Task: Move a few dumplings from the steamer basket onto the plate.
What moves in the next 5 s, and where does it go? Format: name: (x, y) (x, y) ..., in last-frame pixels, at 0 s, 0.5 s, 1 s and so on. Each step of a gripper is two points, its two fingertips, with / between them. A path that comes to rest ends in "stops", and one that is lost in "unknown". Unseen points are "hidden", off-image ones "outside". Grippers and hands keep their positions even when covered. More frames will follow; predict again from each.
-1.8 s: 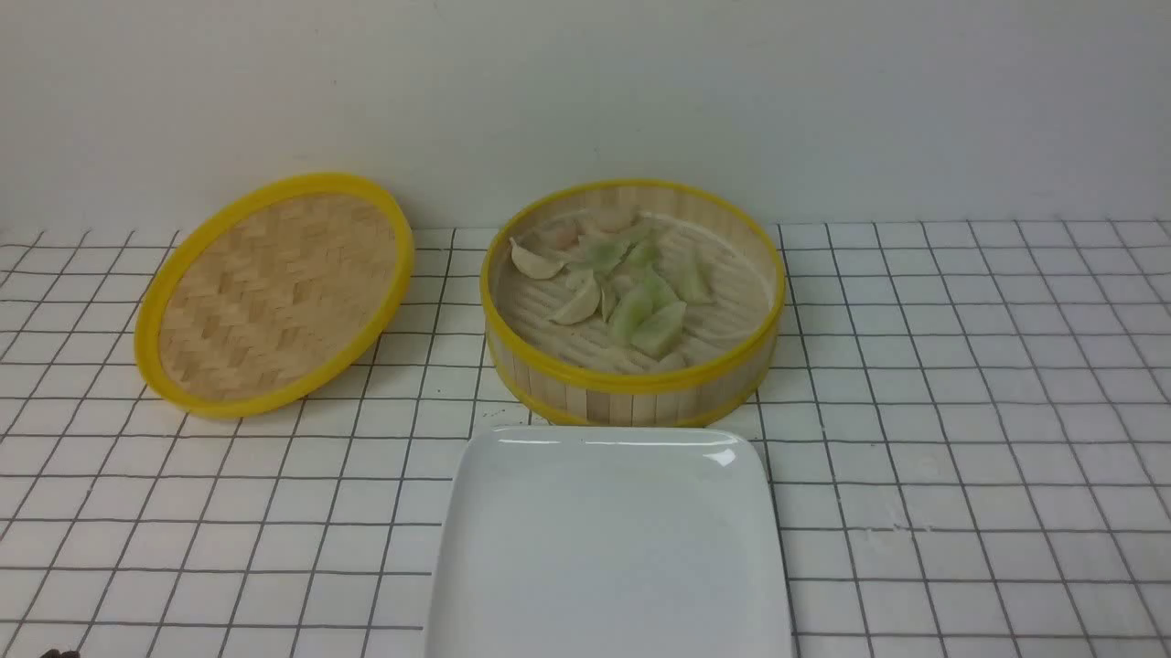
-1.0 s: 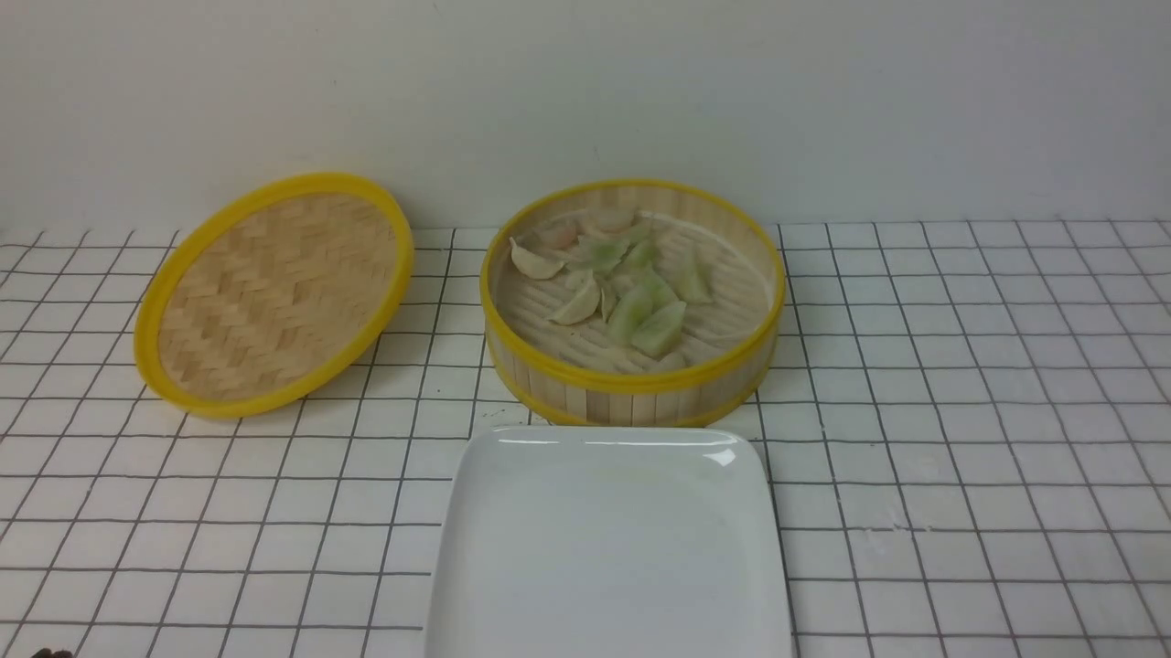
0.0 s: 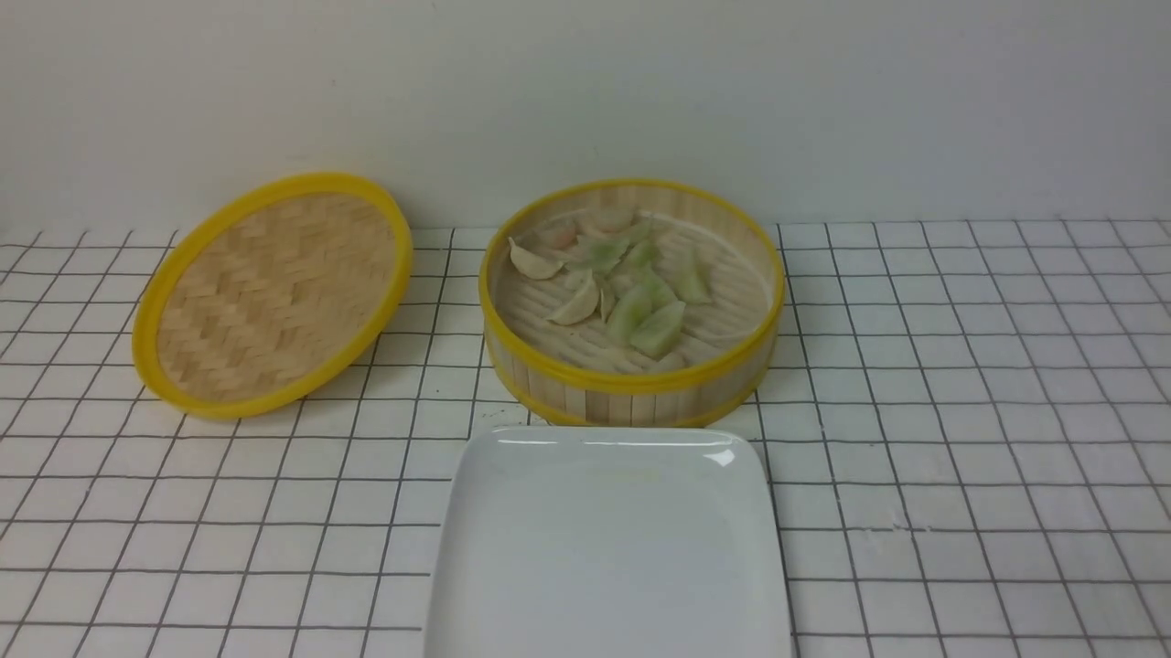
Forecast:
white dumpling: (578, 302) (578, 302) (578, 302) (578, 302) hidden (576, 238) (597, 371) (618, 504) (626, 610) stops
robot's left gripper: outside (153, 212)/(153, 212) (413, 221)/(413, 221) (564, 261)/(584, 272) (570, 299)/(599, 316) (561, 228)/(583, 237) (537, 436)/(563, 450) (542, 524)/(595, 556) (468, 336)/(468, 336) (238, 483)/(238, 483) (133, 506)/(133, 506)
robot's right gripper: outside outside (1144, 538)/(1144, 538) (1129, 522)/(1130, 521) (1129, 521)/(1129, 521) (1130, 533)/(1131, 533) (1130, 534)/(1131, 534) (1114, 482)/(1115, 482) (940, 280)/(940, 280) (760, 203)/(779, 203) (672, 256)/(711, 252)

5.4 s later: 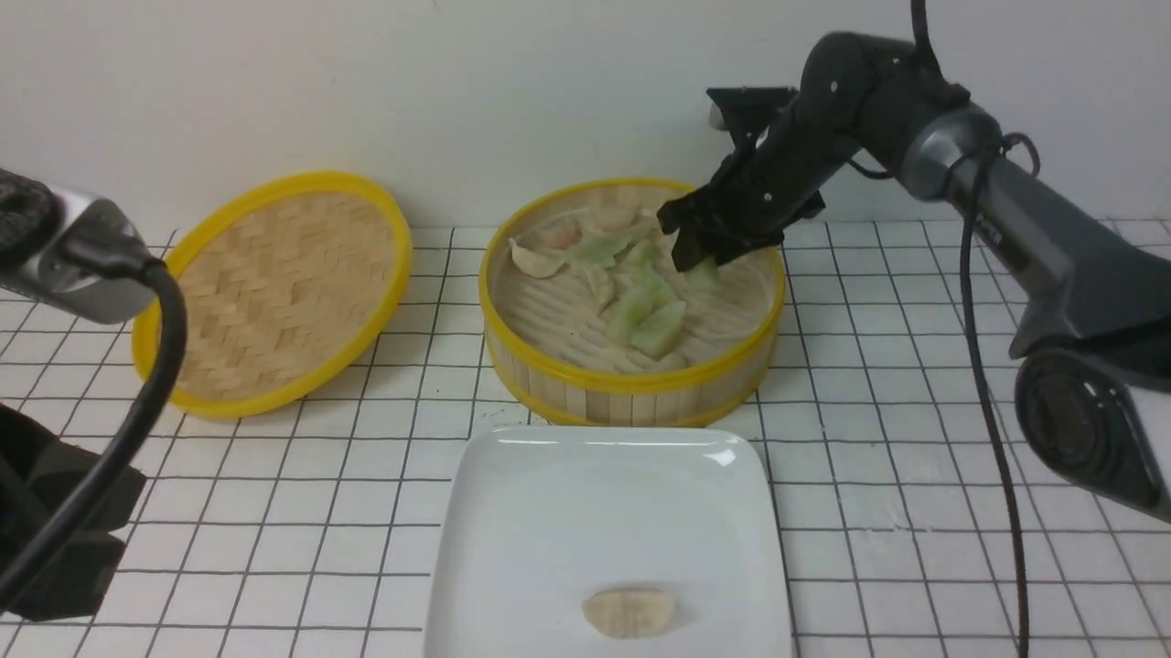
green dumpling: (701, 272) (677, 378) (622, 532) (631, 525) stops
robot's left gripper: (117, 496)/(117, 496) (85, 499)/(85, 499) (80, 500)/(80, 500) (73, 490)/(73, 490) (138, 339)/(138, 339) (278, 249)/(278, 249) (67, 269)/(67, 269) (12, 375)/(12, 375) outside outside outside
robot's right gripper: (683, 261)/(711, 258) (653, 354)/(689, 348) (590, 502)/(632, 482) (662, 341)/(669, 338) outside outside outside stops

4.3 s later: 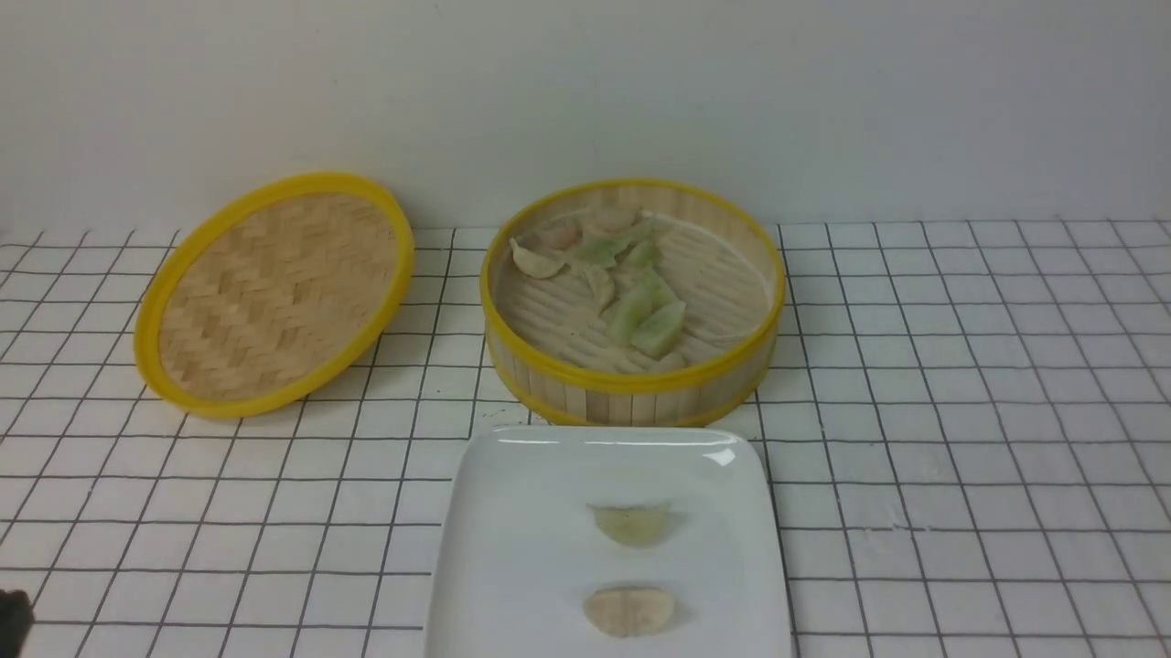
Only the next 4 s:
robot's left gripper: (10, 603)/(10, 603) outside stops

